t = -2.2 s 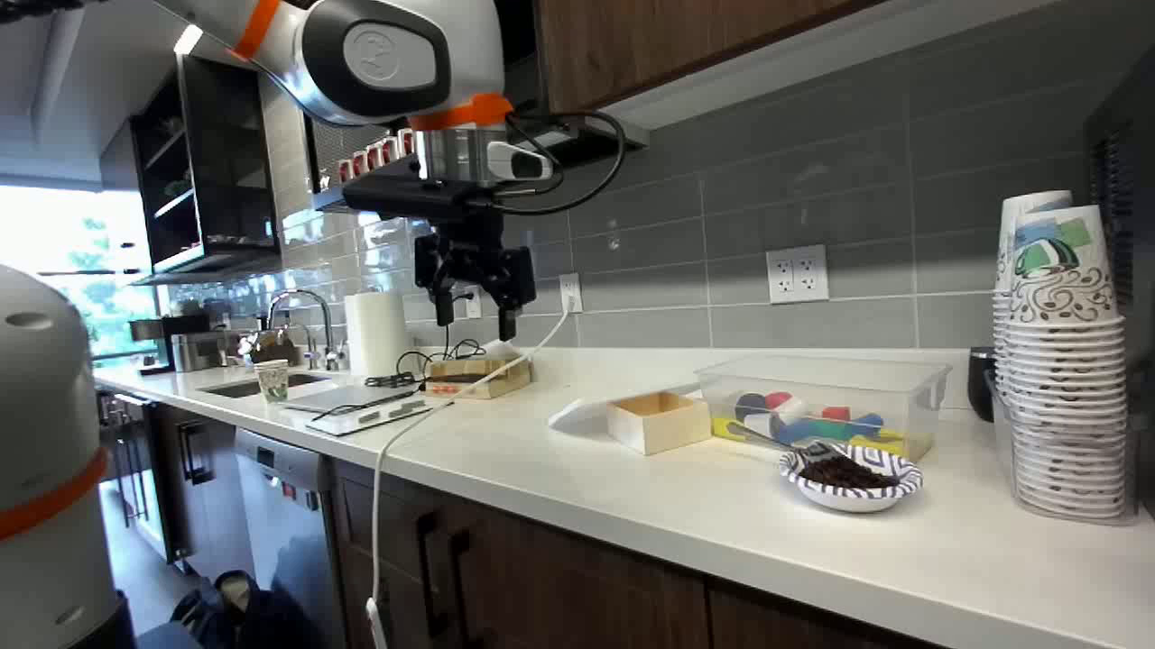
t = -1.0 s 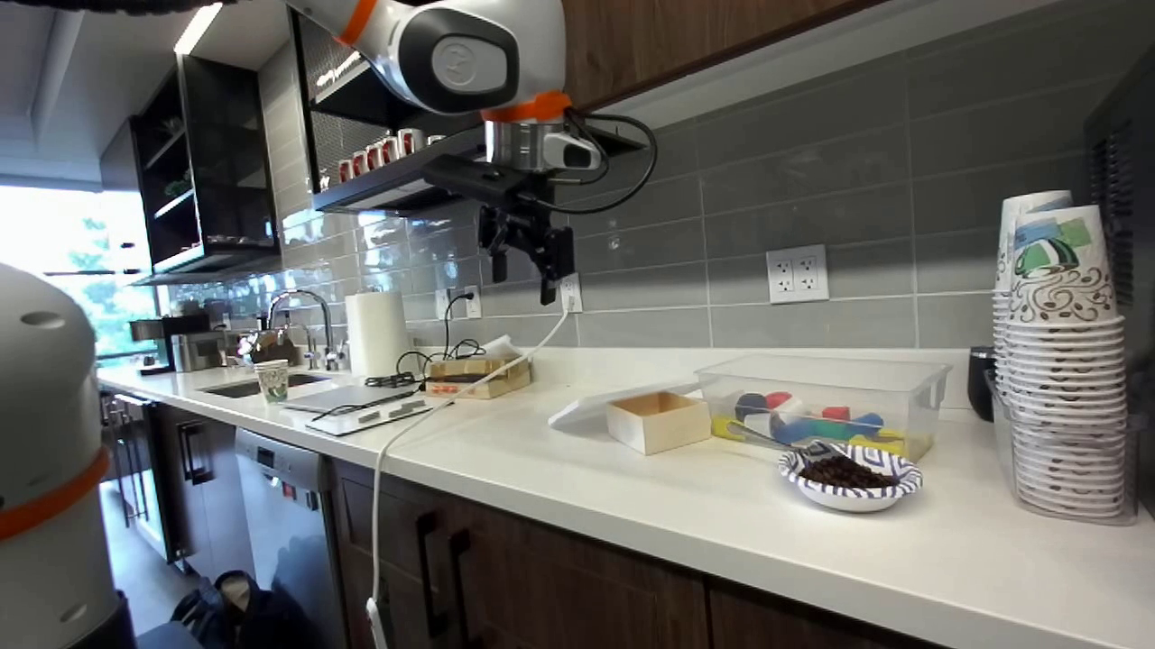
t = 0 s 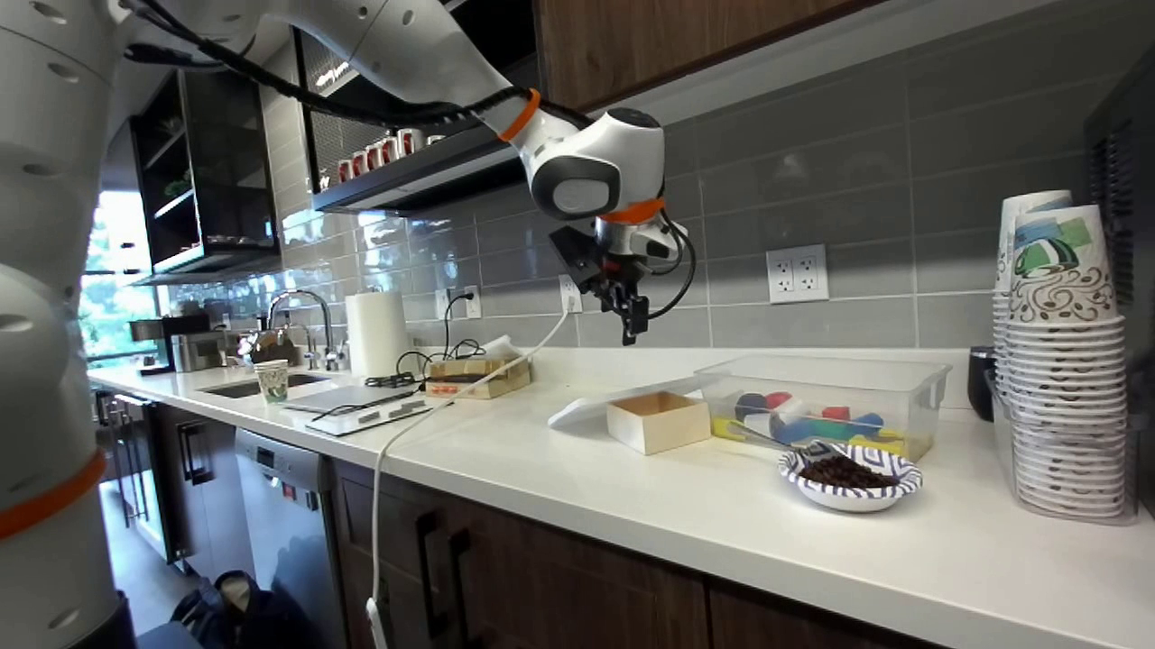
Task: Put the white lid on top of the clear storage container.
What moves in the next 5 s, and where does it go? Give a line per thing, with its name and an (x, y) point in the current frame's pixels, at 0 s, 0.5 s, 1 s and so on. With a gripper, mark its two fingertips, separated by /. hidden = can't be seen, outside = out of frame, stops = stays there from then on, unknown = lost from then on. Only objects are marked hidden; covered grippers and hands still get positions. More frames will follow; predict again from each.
white plastic lid: (630, 404) (630, 404) (630, 404) (630, 404) (630, 404) (630, 400) (631, 393) (632, 372) (634, 336) (658, 305) (727, 285)
gripper: (628, 343)/(606, 313) (634, 370)/(620, 338) (648, 389)/(635, 355) (653, 397)/(641, 363) (655, 406)/(642, 372) (652, 403)/(646, 387) (648, 390)/(645, 383) (638, 364)/(634, 358) (630, 329)/(626, 323) (645, 273)/(641, 266) (701, 256)/(697, 248)

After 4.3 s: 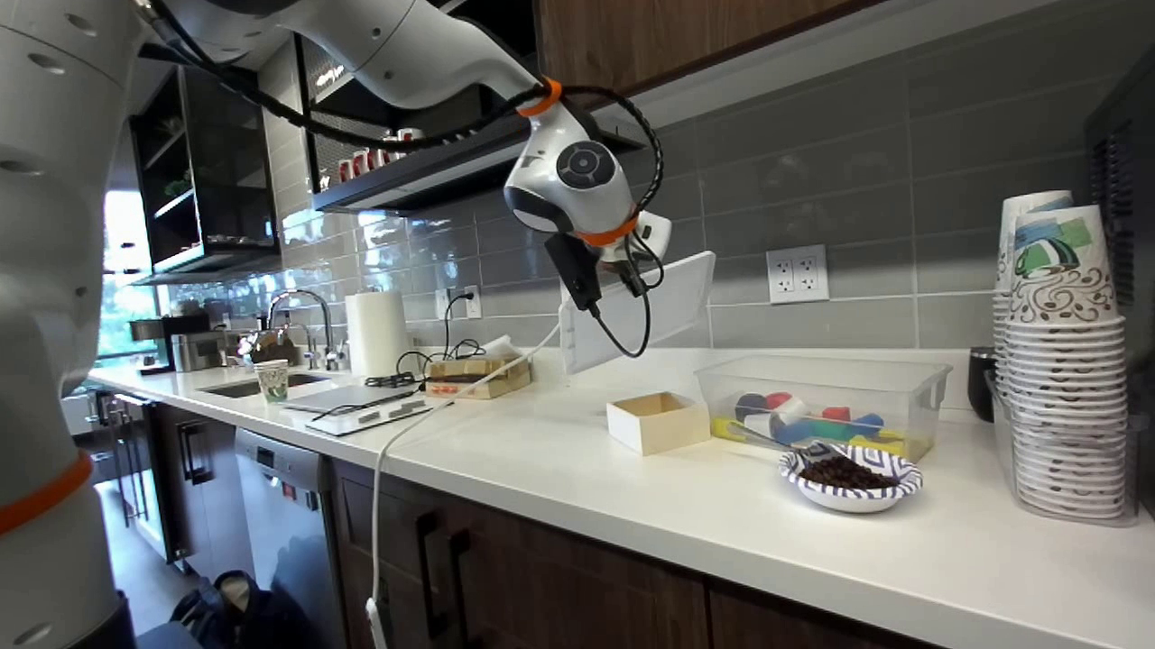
white plastic lid: (635, 312) (704, 292) (772, 272) (808, 259) (828, 272) (846, 288) (864, 303) (872, 315) (875, 326) (874, 335) (872, 344)
gripper: (634, 290)/(630, 284) (684, 252)/(681, 245) (734, 274)/(731, 265) (769, 263)/(765, 254) (792, 256)/(789, 247) (821, 278)/(819, 267) (810, 302)/(810, 291) (831, 309)/(832, 299) (810, 317)/(811, 307) (808, 323)/(809, 313) (831, 330)/(832, 320)

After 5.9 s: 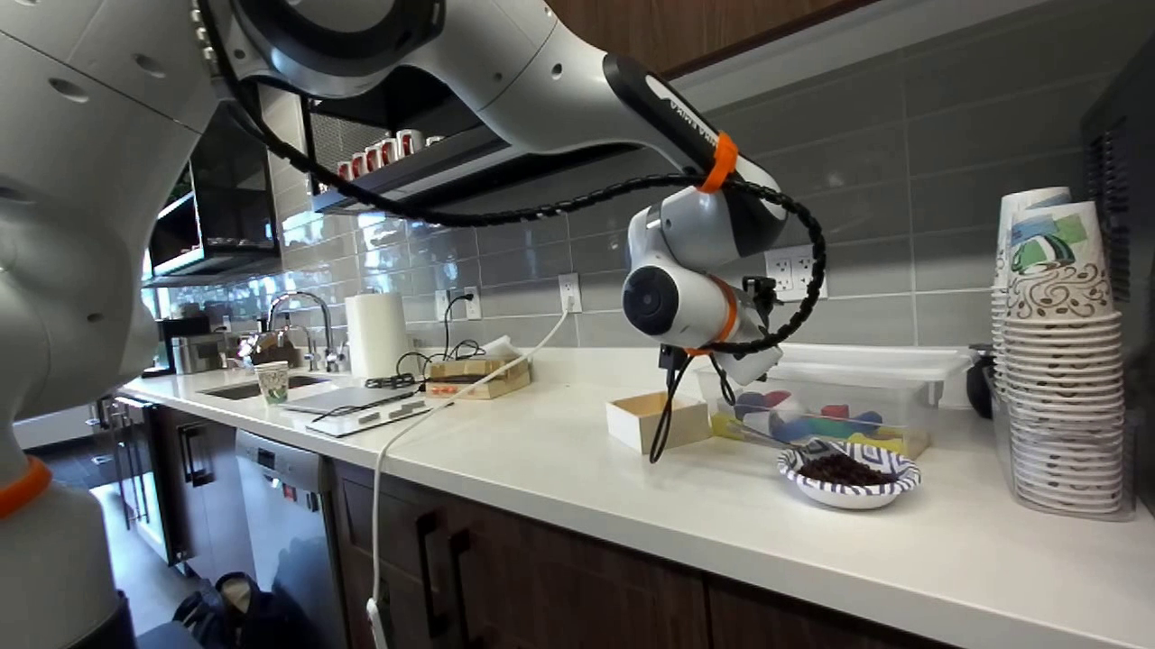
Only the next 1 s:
gripper: (771, 361)/(775, 308) (748, 354)/(749, 301) (697, 348)/(697, 297)

